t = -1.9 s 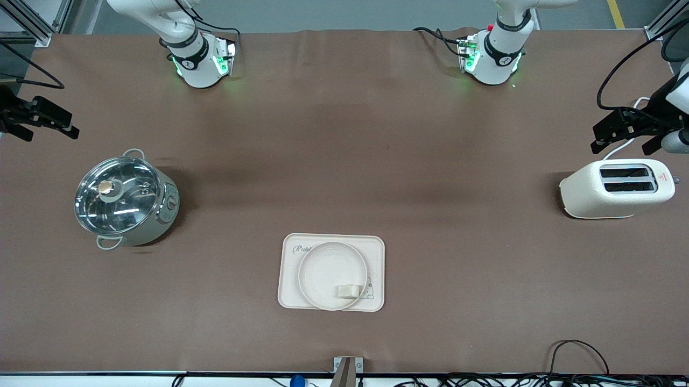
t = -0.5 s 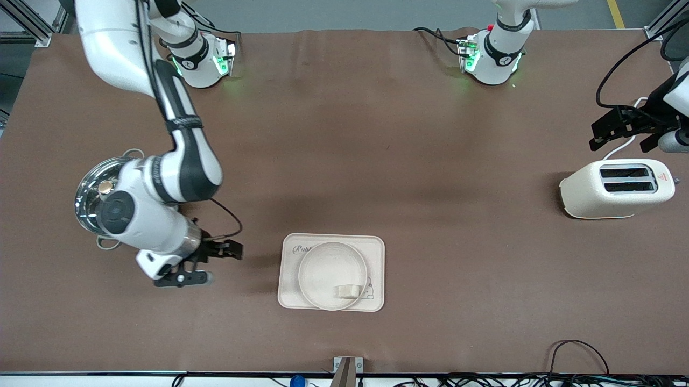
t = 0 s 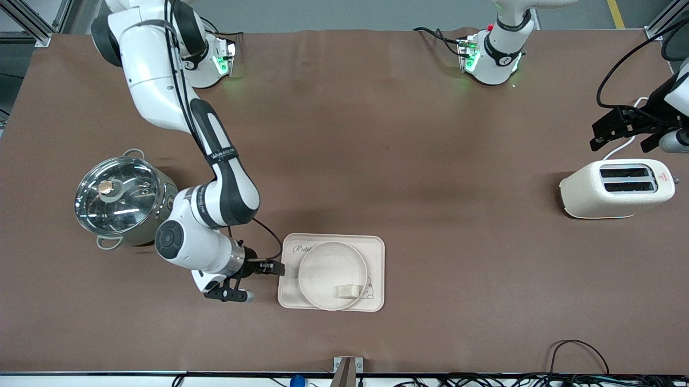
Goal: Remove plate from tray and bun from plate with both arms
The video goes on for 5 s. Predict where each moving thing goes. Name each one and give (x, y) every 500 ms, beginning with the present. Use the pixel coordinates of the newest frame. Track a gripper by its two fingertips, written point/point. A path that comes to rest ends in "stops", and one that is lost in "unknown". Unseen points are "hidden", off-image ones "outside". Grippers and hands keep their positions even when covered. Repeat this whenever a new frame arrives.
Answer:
round cream plate: (333, 276) (333, 276) (333, 276) (334, 272) (336, 267) (339, 254) (350, 205) (350, 182) stops
small pale bun: (349, 291) (349, 291) (349, 291) (350, 277) (352, 262) (354, 240) (361, 190) (359, 168) stops
robot's left gripper: (593, 148)/(639, 149) (593, 148)/(639, 149) (594, 148)/(640, 149) (592, 150)/(638, 151) (592, 150)/(638, 151) (591, 150)/(637, 151) (592, 150)/(638, 151) (592, 150)/(639, 151) (588, 150)/(634, 151) (560, 148)/(602, 151) (440, 178)/(476, 176)
robot's right gripper: (259, 271)/(282, 272) (285, 276)/(300, 279) (289, 274)/(302, 275) (299, 270)/(307, 271) (302, 270)/(304, 270) (305, 252)/(306, 252) (319, 207)/(320, 206) (318, 181)/(319, 181) (316, 183)/(317, 182) (313, 187)/(325, 185) (253, 201)/(283, 199)

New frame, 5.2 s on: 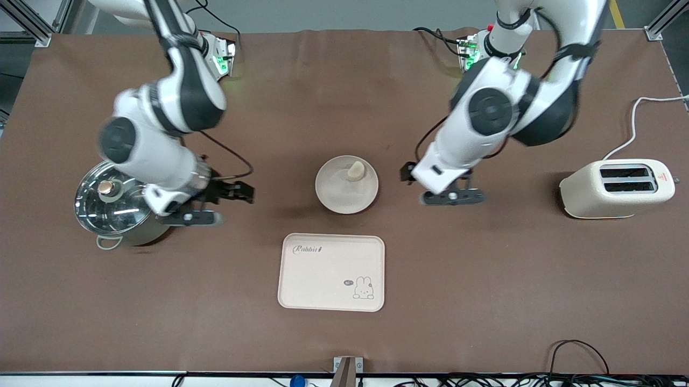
small pale bun: (355, 171) hidden hidden hidden hidden hidden hidden (495, 234) stops
robot's left gripper: (410, 182)/(445, 181) (355, 191)/(385, 187) (338, 185)/(364, 178) (345, 180)/(366, 174) (353, 180)/(357, 179) (392, 203)/(397, 202) (487, 237)/(490, 237) (487, 241)/(508, 244) (514, 252)/(548, 256) (557, 213)/(603, 217) (600, 165)/(649, 164)
robot's right gripper: (219, 201)/(251, 200) (131, 189)/(167, 191) (51, 150)/(91, 150) (24, 136)/(65, 135) (28, 132)/(71, 131) (23, 132)/(67, 130) (18, 135)/(63, 135) (15, 136)/(59, 136) (12, 135)/(56, 136) (20, 139)/(63, 139) (26, 149)/(69, 148)

